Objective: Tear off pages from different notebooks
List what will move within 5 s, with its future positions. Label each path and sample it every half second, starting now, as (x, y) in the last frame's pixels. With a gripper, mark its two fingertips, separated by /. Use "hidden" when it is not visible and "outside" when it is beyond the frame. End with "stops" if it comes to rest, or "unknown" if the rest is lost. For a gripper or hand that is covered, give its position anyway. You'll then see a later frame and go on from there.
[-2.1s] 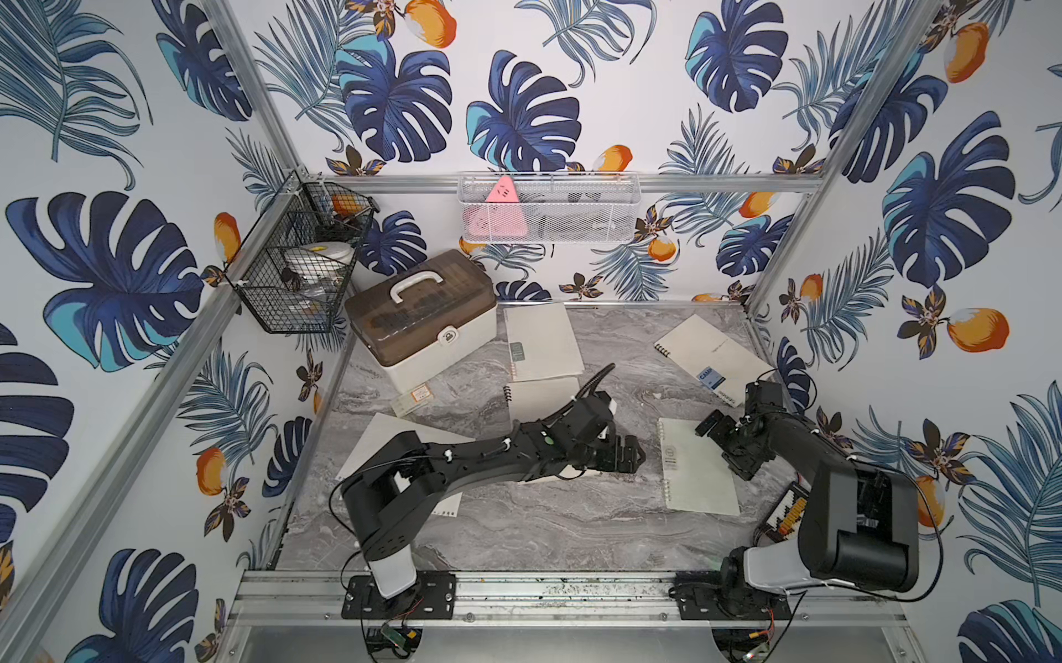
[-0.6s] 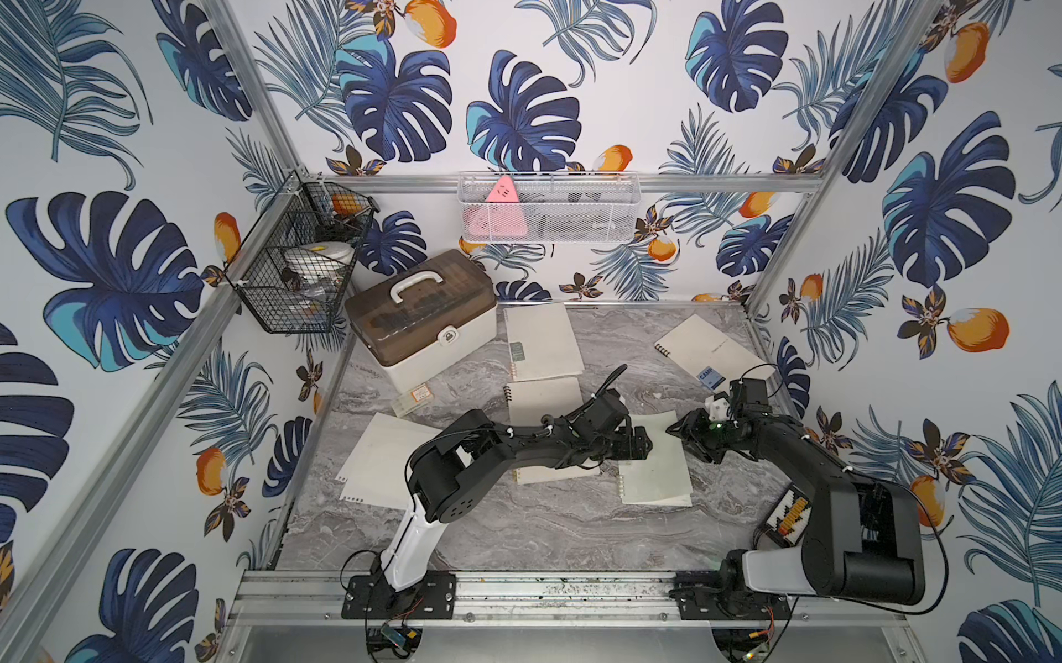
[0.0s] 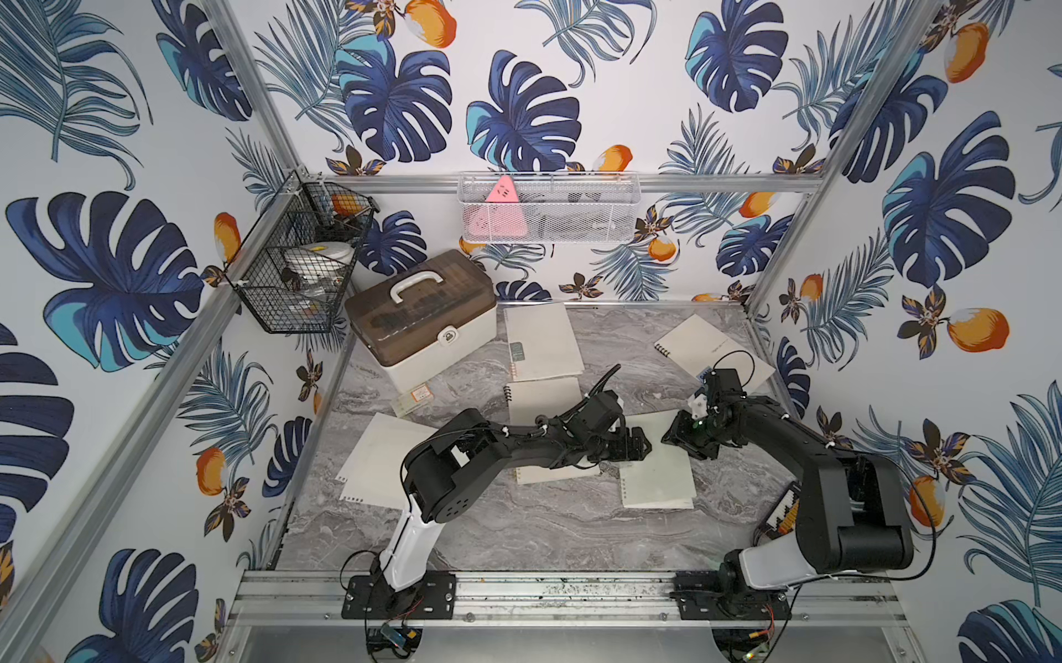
pale green spiral notebook: (654, 459) (649, 452) (642, 454) (634, 457) (620, 464) (625, 466) (627, 466) (626, 466) (625, 466) (625, 460) (626, 443)
robot's left gripper: (619, 451)/(651, 448) (602, 444)/(634, 436) (577, 414)/(598, 397) (571, 412)/(589, 396) (568, 418)/(581, 407) (570, 416)/(575, 410) (569, 415)/(569, 414) (567, 412)/(568, 411) (563, 412)/(564, 411) (563, 413)/(564, 412) (544, 395)/(560, 373)
robot's right gripper: (663, 441)/(676, 449) (659, 427)/(660, 427) (616, 423)/(617, 423) (586, 439)/(601, 435) (575, 446)/(606, 437) (555, 471)/(590, 455) (564, 476)/(588, 464) (566, 473)/(592, 461) (562, 477)/(594, 460) (568, 478)/(588, 468) (588, 437)/(589, 437)

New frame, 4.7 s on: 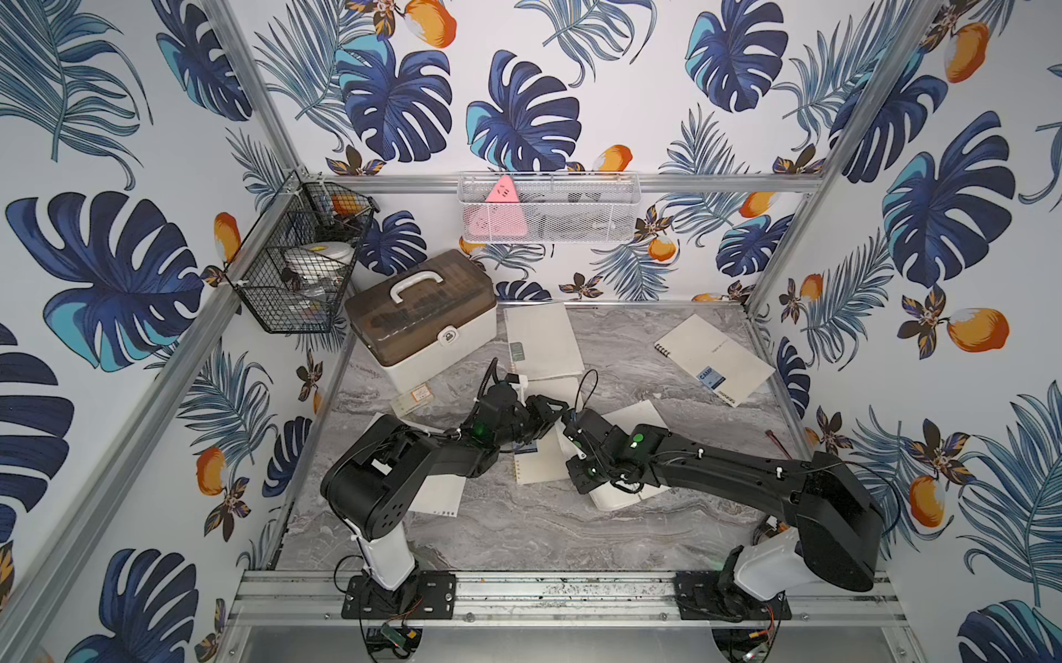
pale green spiral notebook: (624, 456) (627, 434) (629, 436) (629, 438) (629, 438) (624, 435) (618, 433) (616, 434) (605, 436) (598, 438) (596, 439)
white notebook page: hidden hidden hidden hidden hidden hidden hidden (601, 428) (605, 432) (616, 438) (621, 440)
robot's left gripper: (561, 413)/(567, 405) (542, 384)/(561, 364) (563, 409)/(594, 397) (564, 421)/(598, 411) (579, 432)/(613, 425) (589, 432)/(622, 425) (584, 435)/(616, 425) (560, 412)/(584, 394) (563, 407)/(583, 387) (558, 409)/(575, 389) (555, 410)/(574, 390)
robot's right gripper: (575, 472)/(580, 470) (619, 417)/(620, 417) (641, 426)/(668, 435) (642, 439)/(668, 446) (642, 439)/(666, 447) (644, 433)/(656, 438) (625, 417)/(636, 425) (586, 412)/(596, 417) (560, 429)/(572, 432) (579, 409)/(584, 409) (632, 433)/(648, 440)

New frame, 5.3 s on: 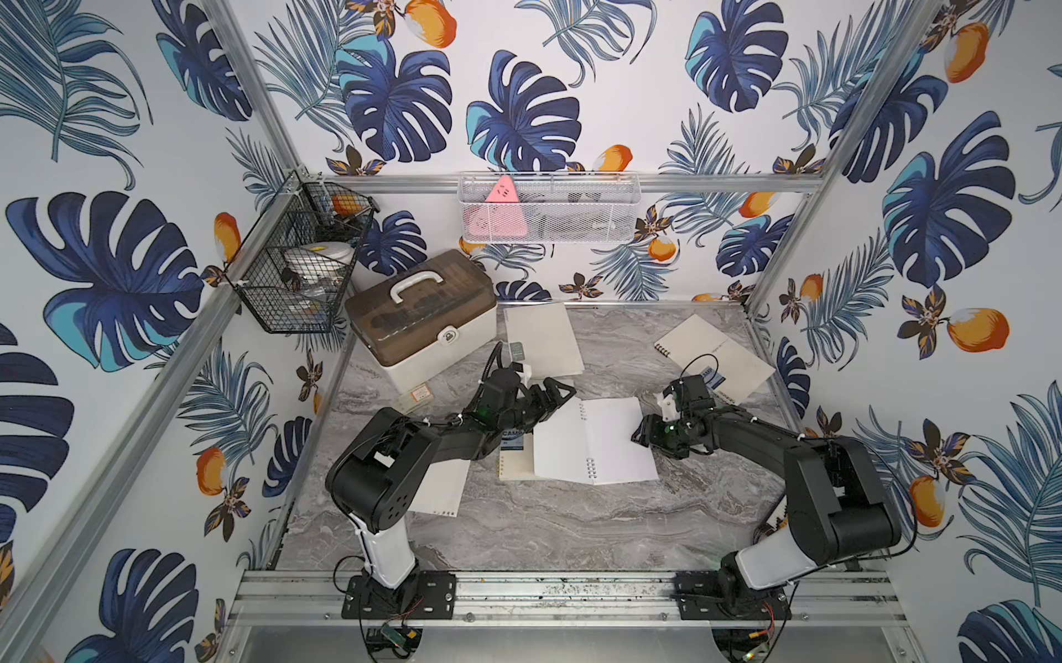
robot's right gripper: (633, 438)/(652, 447) (632, 431)/(644, 436) (600, 432)/(611, 433) (606, 428)/(621, 428) (613, 429)/(633, 426) (618, 427)/(640, 421) (615, 427)/(642, 420) (616, 416)/(643, 415) (620, 415)/(639, 416) (624, 417)/(641, 419) (621, 412)/(635, 412)

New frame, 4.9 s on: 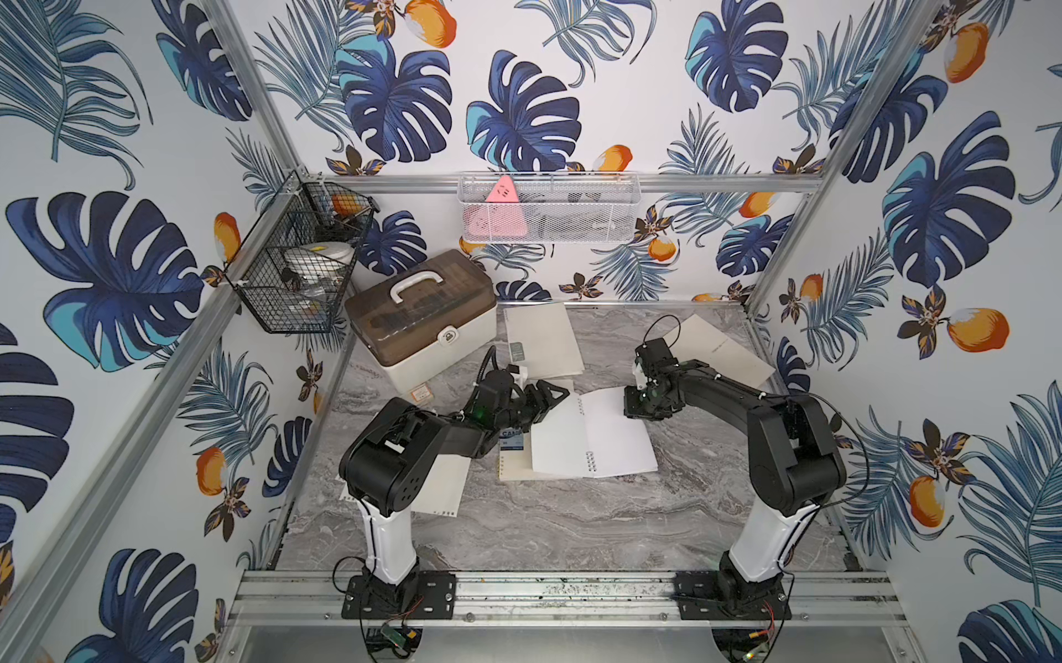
white notebook page: (619, 433) (616, 431) (610, 426) (609, 426) (617, 429) (617, 423) (617, 422) (612, 424) (597, 435) (586, 460) (580, 477)
robot's left gripper: (556, 409)/(568, 392) (556, 408)/(568, 392) (556, 409)/(568, 392) (557, 409)/(568, 392) (555, 406)/(566, 389) (545, 410)/(553, 398) (547, 407)/(550, 404) (550, 404)/(551, 403) (547, 409)/(548, 408) (534, 418)/(535, 417) (531, 422)/(532, 420)
robot's right gripper: (624, 413)/(638, 414) (624, 412)/(628, 411) (609, 414)/(615, 411) (609, 413)/(627, 414) (612, 405)/(626, 413) (612, 395)/(626, 404) (616, 391)/(625, 395) (615, 391)/(619, 392) (566, 420)/(567, 419) (561, 456)/(562, 455) (567, 479)/(568, 479)

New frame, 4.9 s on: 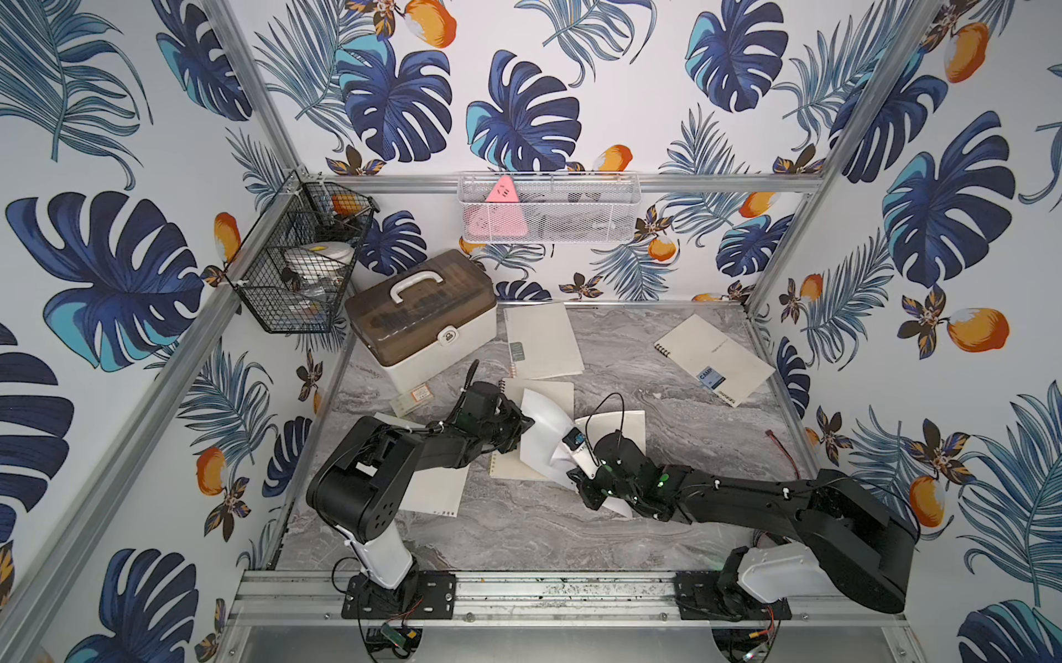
pale green spiral notebook: (582, 441) (577, 438) (575, 434) (582, 431) (595, 431) (597, 431) (597, 431) (597, 431) (597, 431) (601, 430) (618, 422)
white notebook page: (584, 476) (569, 481) (577, 501) (609, 482) (650, 428) (624, 412) (552, 410) (473, 410) (433, 437) stops
robot's left gripper: (532, 422)/(532, 420) (528, 416)/(529, 415) (525, 411)/(526, 410) (558, 384)/(568, 374) (589, 413)/(619, 396) (564, 403)/(583, 411) (584, 401)/(586, 404) (496, 383)/(497, 383) (405, 451)/(410, 440) (383, 458)/(401, 419) (382, 455)/(398, 416)
robot's right gripper: (569, 476)/(569, 475) (566, 498)/(566, 498) (559, 521)/(559, 521) (636, 407)/(637, 407) (670, 395)/(674, 396) (622, 383)/(621, 383) (618, 379)/(617, 379) (597, 396)/(616, 399) (568, 453)/(593, 445) (563, 451)/(588, 444) (594, 430)/(613, 428)

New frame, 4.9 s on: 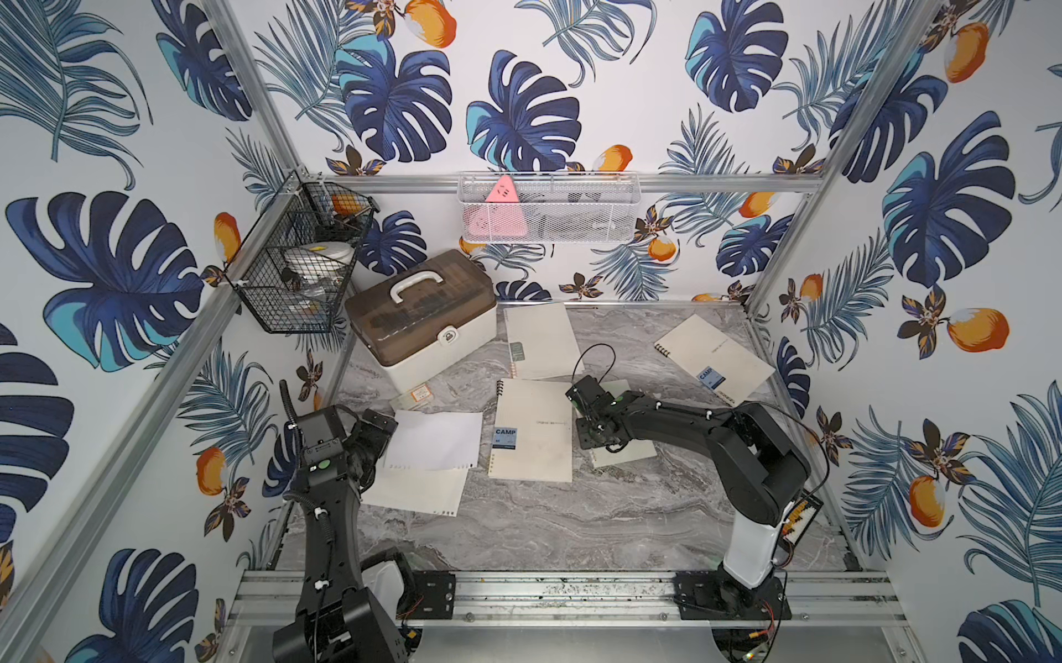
pale green spiral notebook: (617, 424) (622, 415) (611, 390) (611, 386) (611, 386) (611, 386) (611, 386) (612, 380) stops
beige spiral notebook with blue label: (714, 358) (714, 358) (714, 358) (714, 358) (715, 360) (730, 393) stops
robot's left gripper: (374, 459)/(393, 419) (406, 430)/(425, 397) (430, 429)/(452, 401) (454, 429)/(479, 406) (471, 433)/(500, 414) (523, 432)/(557, 422) (608, 437)/(646, 437) (661, 403)/(696, 404) (643, 403)/(678, 408) (580, 394)/(615, 395) (523, 412)/(562, 408)
robot's right gripper: (586, 436)/(605, 433) (595, 399)/(604, 399) (597, 359)/(609, 358) (651, 342)/(671, 342) (657, 349)/(668, 348) (666, 380)/(676, 381) (700, 393)/(725, 402) (746, 395)/(777, 416) (697, 413)/(725, 427) (671, 412)/(699, 422) (663, 376)/(684, 379)

